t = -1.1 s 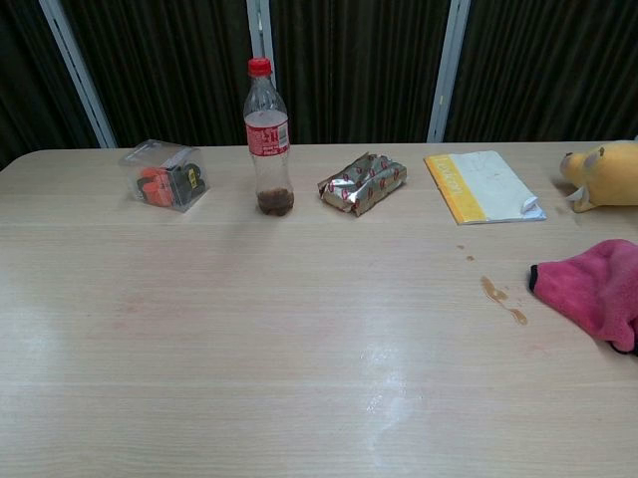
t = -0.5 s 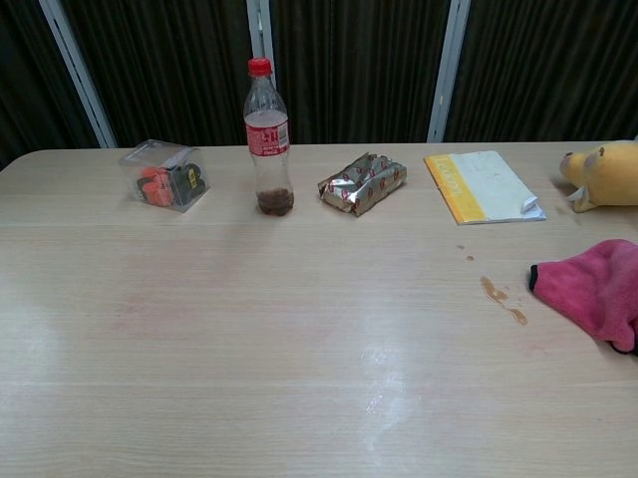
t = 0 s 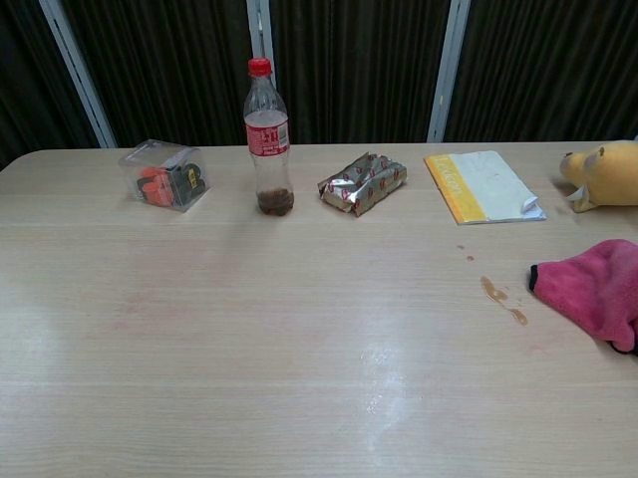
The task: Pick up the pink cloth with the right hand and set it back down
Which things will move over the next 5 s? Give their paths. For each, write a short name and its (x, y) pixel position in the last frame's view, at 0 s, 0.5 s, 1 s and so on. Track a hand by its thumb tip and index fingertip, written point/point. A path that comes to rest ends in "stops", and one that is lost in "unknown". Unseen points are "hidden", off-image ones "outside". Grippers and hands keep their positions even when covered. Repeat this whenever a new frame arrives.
pink cloth with black trim: (602, 293) (602, 293) (602, 293) (602, 293) (602, 293) (601, 296) (575, 294) (526, 302) (484, 312) (512, 297) (532, 272)
right robot hand: outside outside (636, 249)/(634, 185) (636, 277)/(624, 221) (634, 296)/(620, 248) (627, 291)/(622, 266) (580, 277)/(574, 256) (498, 291)/(491, 268) (454, 310)/(448, 287) (490, 279)/(487, 259) (514, 250)/(513, 229)

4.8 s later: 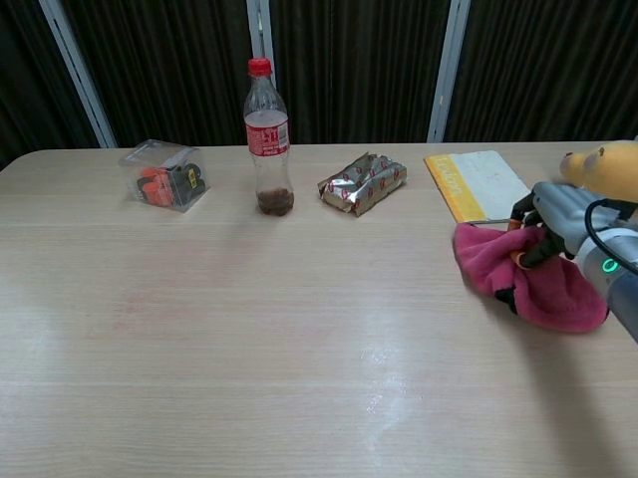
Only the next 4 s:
pink cloth with black trim: (530, 277) (534, 263) (481, 266) (451, 270) (511, 257) (554, 242) (576, 244) (566, 326) (560, 369)
right robot hand: (512, 255)/(511, 234) (517, 241)/(517, 220) (451, 249)/(451, 227) (429, 257)/(428, 235) (508, 234)/(509, 214) (563, 206)/(564, 186) (613, 194)/(608, 167) outside outside

